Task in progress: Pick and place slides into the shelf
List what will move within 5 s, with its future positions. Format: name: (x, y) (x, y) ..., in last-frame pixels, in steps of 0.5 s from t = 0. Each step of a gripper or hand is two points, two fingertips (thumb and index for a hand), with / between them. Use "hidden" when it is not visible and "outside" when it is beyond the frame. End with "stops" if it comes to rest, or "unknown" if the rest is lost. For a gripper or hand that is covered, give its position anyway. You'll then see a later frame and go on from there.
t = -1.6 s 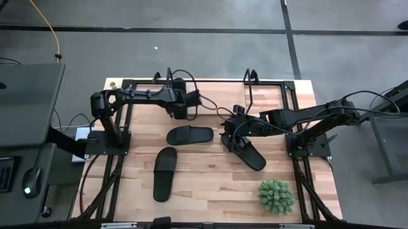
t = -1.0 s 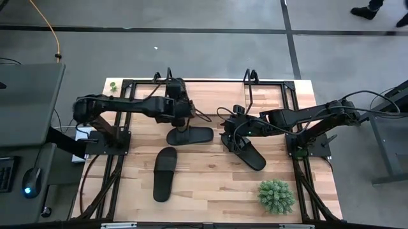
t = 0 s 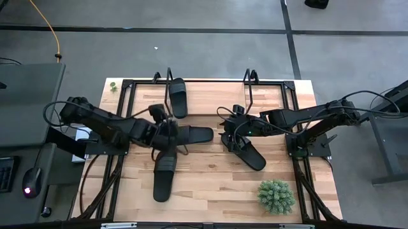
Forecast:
robot's left gripper: (171, 116)/(173, 124) (170, 130)/(172, 138) (165, 147)/(166, 156) (163, 162)/(163, 171) (164, 171)/(164, 179) (166, 175)/(165, 183) (166, 173)/(165, 181) (166, 171)/(165, 178) (166, 167)/(166, 175) (168, 162)/(168, 169) (167, 156)/(167, 162)
robot's right gripper: (219, 134)/(220, 126) (218, 134)/(220, 126) (218, 137)/(219, 130) (216, 140)/(217, 132) (214, 140)/(215, 132) (213, 136)/(214, 128) (211, 139)/(212, 131) stops

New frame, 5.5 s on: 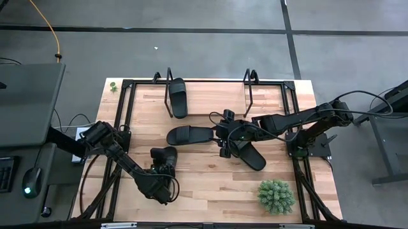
black slide sandal: (166, 174) (165, 173) (165, 171) (165, 167) (169, 156) (175, 141) (183, 131) (195, 120) (196, 105) (197, 97) (196, 95)
robot's left gripper: (166, 158)/(166, 160) (165, 159)/(165, 159) (165, 157)/(165, 158) (165, 153)/(165, 153) (170, 145)/(170, 145) (175, 126)/(175, 126) (182, 117)/(182, 117) (195, 105)/(195, 105) (195, 89)/(195, 90) (194, 81)/(194, 81) (192, 81)/(192, 82)
robot's right gripper: (209, 138)/(210, 130) (209, 138)/(210, 130) (209, 138)/(210, 130) (211, 139)/(212, 131) (212, 141)/(212, 133) (218, 139)/(219, 131) (223, 133)/(223, 125) (225, 129)/(225, 121) stops

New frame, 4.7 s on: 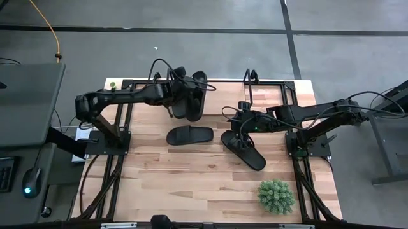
human hand: outside (157, 227)/(156, 223) (160, 225)/(158, 219) (160, 223)/(158, 216) (160, 222)/(158, 215) (160, 222)/(158, 214) (160, 222)/(158, 214) (160, 222)/(158, 214) (160, 222)/(158, 212) (160, 223)/(159, 213) (162, 226)/(161, 219)
robot's left gripper: (194, 82)/(195, 82) (193, 82)/(193, 82) (194, 83)/(194, 83) (193, 80)/(193, 81) (193, 83)/(193, 83) (192, 83)/(193, 84) (192, 83)/(192, 84) (192, 84)/(192, 85) (192, 81)/(193, 87) (193, 82)/(195, 90) (197, 86)/(199, 95)

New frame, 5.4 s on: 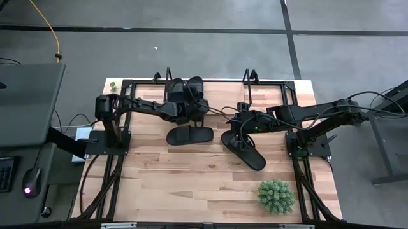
robot's left gripper: (198, 91)/(200, 100) (200, 101)/(202, 110) (196, 109)/(198, 118) (186, 119)/(189, 128) (177, 125)/(182, 135) (169, 125)/(174, 136) (165, 117)/(171, 128) (163, 116)/(170, 127) (162, 113)/(169, 124) stops
robot's right gripper: (226, 133)/(226, 124) (226, 133)/(226, 125) (225, 132)/(226, 124) (220, 136)/(221, 129) (221, 152)/(221, 143) (230, 153)/(230, 145) (238, 151)/(239, 143) (238, 150)/(239, 143) (242, 148)/(244, 141) (245, 146)/(246, 140) (250, 143)/(252, 137)

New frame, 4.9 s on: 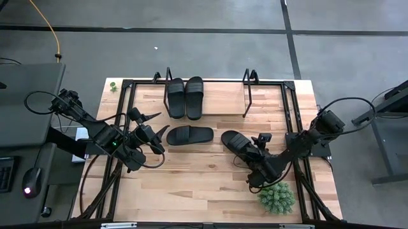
black slide sandal: (244, 151) (244, 151) (244, 151) (244, 151) (244, 150) (245, 150) (245, 149) (240, 144) (237, 135) (238, 123) (230, 114)
robot's right gripper: (250, 143)/(252, 137) (246, 147)/(248, 141) (242, 146)/(244, 140) (241, 144)/(242, 138) (241, 143)/(242, 139) (242, 140)/(242, 140) (245, 138)/(245, 138) (240, 133)/(240, 133) (239, 124)/(239, 124) (240, 112)/(240, 112) (232, 104)/(232, 104)

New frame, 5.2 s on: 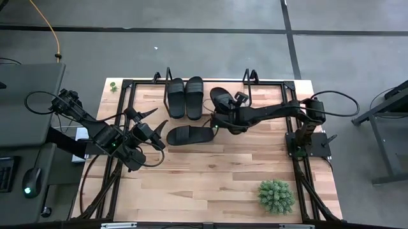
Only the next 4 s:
black slide sandal: (228, 111) (226, 99) (233, 95) (235, 95) (236, 95) (237, 96) stops
robot's right gripper: (229, 100)/(229, 100) (230, 87)/(230, 87) (238, 84)/(238, 84) (238, 84)/(238, 84) (239, 83)/(239, 83) (241, 84)/(241, 84) (243, 88)/(243, 88) (241, 89)/(243, 87) (240, 90)/(243, 87)

